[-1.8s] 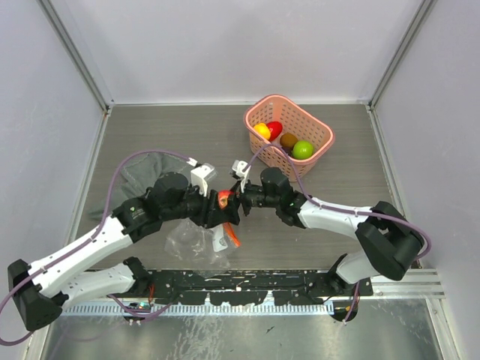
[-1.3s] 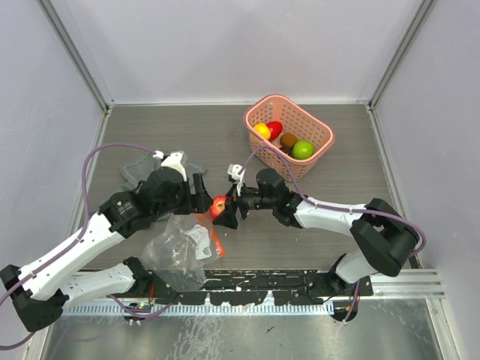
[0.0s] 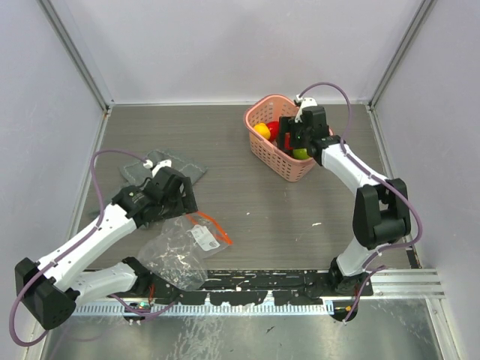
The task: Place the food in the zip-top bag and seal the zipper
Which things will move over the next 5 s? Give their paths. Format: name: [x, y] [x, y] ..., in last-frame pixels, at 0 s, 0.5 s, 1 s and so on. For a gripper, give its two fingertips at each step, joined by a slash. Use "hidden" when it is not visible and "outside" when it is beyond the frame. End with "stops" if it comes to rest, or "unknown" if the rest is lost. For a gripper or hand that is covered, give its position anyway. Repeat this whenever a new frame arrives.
clear zip-top bag with orange zipper: [182, 250] [182, 250] [182, 250] [182, 250] [183, 250] [184, 250] [194, 234] [208, 208] [230, 161] [236, 160] [230, 173]
robot's left gripper: [170, 213]/[195, 206] [171, 217]/[197, 210] [172, 217]/[197, 210] [171, 221]/[196, 214] [174, 225]/[199, 218] [176, 225]/[200, 217] [176, 223]/[200, 214] [174, 214]/[196, 204] [184, 202]/[205, 192] [187, 187]/[204, 173] [188, 184]/[202, 168]
robot's right gripper: [277, 140]/[299, 139] [277, 140]/[300, 139] [276, 139]/[300, 137] [234, 176]/[254, 168] [215, 207]/[229, 202] [209, 224]/[217, 221] [212, 223]/[213, 223] [213, 187]/[213, 187] [226, 152]/[227, 152] [238, 149]/[238, 148] [225, 175]/[225, 175]

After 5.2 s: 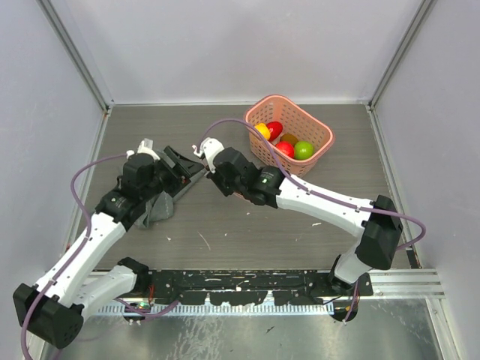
clear zip-top bag with orange zipper: [227, 176] [221, 178] [219, 180] [217, 183] [216, 186] [215, 182] [216, 179] [213, 175] [211, 173] [206, 164] [214, 169]
robot's left gripper: [190, 179]/[202, 165] [195, 176]/[203, 166] [199, 175]/[201, 172] [195, 177]/[196, 176] [196, 178]/[197, 177] [196, 181]/[197, 180] [188, 186]/[190, 186] [188, 187]/[199, 180] [194, 183]/[197, 181] [181, 171]/[182, 170] [193, 171]/[195, 171]
robot's right gripper: [219, 179]/[219, 179] [212, 182]/[212, 182] [207, 186]/[207, 185] [202, 187]/[213, 176] [206, 179]/[221, 166] [217, 176]/[222, 171] [233, 160]/[233, 159] [219, 163]/[220, 163] [218, 164]/[218, 163] [232, 155]/[232, 155] [227, 165]/[232, 163]

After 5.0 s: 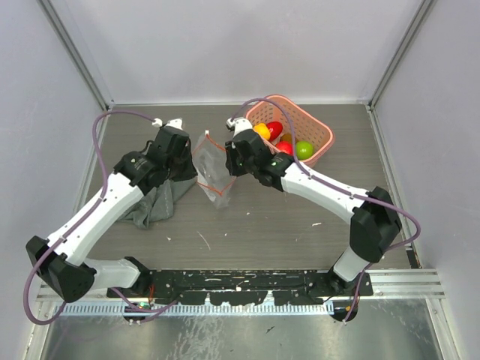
red apple: [285, 149] [285, 149] [285, 149] [285, 150] [284, 152] [283, 155] [282, 157] [283, 158] [286, 154] [286, 143] [259, 144]
clear zip-top bag with orange zipper: [214, 169] [210, 167] [204, 165] [201, 169] [203, 170] [204, 171] [205, 171] [206, 173] [206, 172] [210, 174] [220, 172]
green lime: [303, 150] [303, 150] [303, 150] [303, 151] [303, 153] [302, 156] [301, 159] stops
robot's left gripper: [193, 171]/[195, 171] [196, 166]/[198, 166] [192, 163]/[194, 163] [190, 166]/[192, 166] [197, 166]/[199, 166] [200, 166]/[202, 166] [201, 167]/[203, 167] [204, 167]/[205, 167] [205, 167]/[207, 167] [210, 168]/[212, 168] [216, 168]/[217, 168]
robot's right gripper: [227, 165]/[232, 163] [221, 152]/[237, 145] [255, 131]/[273, 127] [273, 133]/[294, 131] [273, 145]/[297, 143] [270, 152]/[293, 150] [270, 152]/[292, 150] [268, 163]/[288, 161] [273, 156]/[294, 153] [273, 139]/[295, 135] [230, 148]/[248, 139]

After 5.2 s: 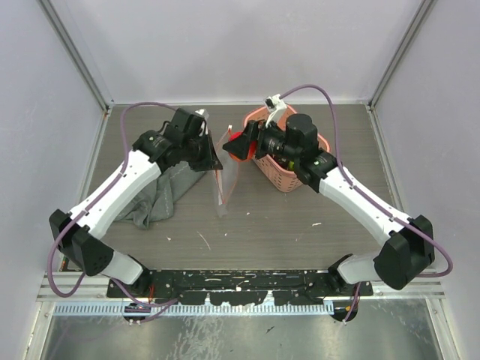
red apple: [241, 147] [239, 156] [237, 165] [235, 168] [232, 177] [232, 182] [235, 175] [235, 173] [236, 191] [236, 197] [233, 188]
clear zip-top bag with orange zipper: [226, 170] [228, 175] [220, 181] [216, 185] [213, 182] [213, 176] [214, 169] [212, 169] [215, 186] [216, 197] [213, 197]
robot's left gripper: [220, 167]/[221, 167] [225, 169]/[226, 169] [223, 168]/[224, 168] [220, 172]/[221, 172] [222, 170]/[224, 170] [231, 172]/[232, 172] [233, 177]/[234, 177] [236, 176]/[237, 175] [232, 183]/[233, 182] [232, 188]/[233, 187] [226, 192]/[227, 191]
robot's right gripper: [224, 146]/[240, 141] [220, 151]/[234, 149] [222, 162]/[237, 160] [219, 169]/[233, 163] [216, 194]/[226, 180] [215, 194]/[225, 174] [215, 182]/[229, 162] [214, 180]/[228, 162] [224, 195]/[238, 178] [227, 203]/[240, 186] [220, 197]/[232, 179]

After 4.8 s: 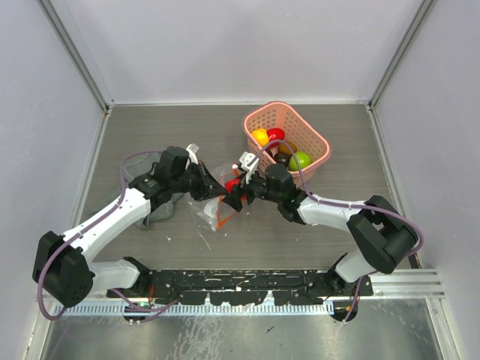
red apple: [235, 190] [230, 186] [229, 188] [227, 194] [224, 199] [224, 200] [224, 200] [220, 193] [215, 186] stops
clear zip-top bag with orange zipper: [214, 197] [211, 197] [208, 198] [207, 201] [206, 205] [206, 205] [206, 205] [210, 201] [214, 195] [218, 188] [221, 181]
robot's left gripper: [227, 193]/[228, 192] [225, 192]/[226, 191] [224, 192]/[225, 191] [222, 193]/[222, 193] [220, 192]/[221, 192] [220, 192]/[221, 192] [220, 192]/[221, 192] [221, 193]/[221, 192] [213, 193]/[214, 193] [193, 185]/[194, 184] [192, 176]/[194, 175]
robot's right gripper: [222, 197]/[234, 179] [216, 197]/[227, 178] [214, 198]/[224, 179] [215, 199]/[226, 177] [224, 190]/[238, 167] [237, 191]/[251, 180] [235, 198]/[246, 191] [231, 198]/[237, 195] [236, 185]/[236, 185] [249, 168]/[249, 168] [250, 157]/[251, 157]

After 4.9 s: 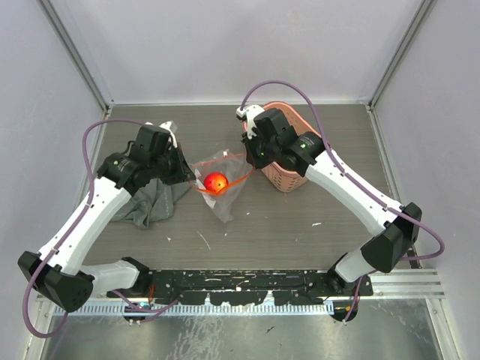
red apple: [216, 183] [218, 189] [220, 199] [221, 201] stops
yellow fruit: hidden hidden hidden [259, 138] [259, 138] [260, 138] [261, 138] [266, 136] [272, 132] [241, 138] [216, 154]
robot's left gripper: [192, 177]/[194, 177] [194, 175]/[195, 175] [203, 177]/[204, 177] stops
robot's right gripper: [249, 159]/[250, 159] [251, 159]/[254, 157] [244, 161]/[258, 153] [265, 136]/[283, 129] [261, 133]/[279, 132] [251, 139]/[268, 138] [250, 142]/[264, 141] [258, 139]/[273, 137] [263, 136]/[281, 132] [234, 152]/[252, 139] [210, 171]/[226, 155]

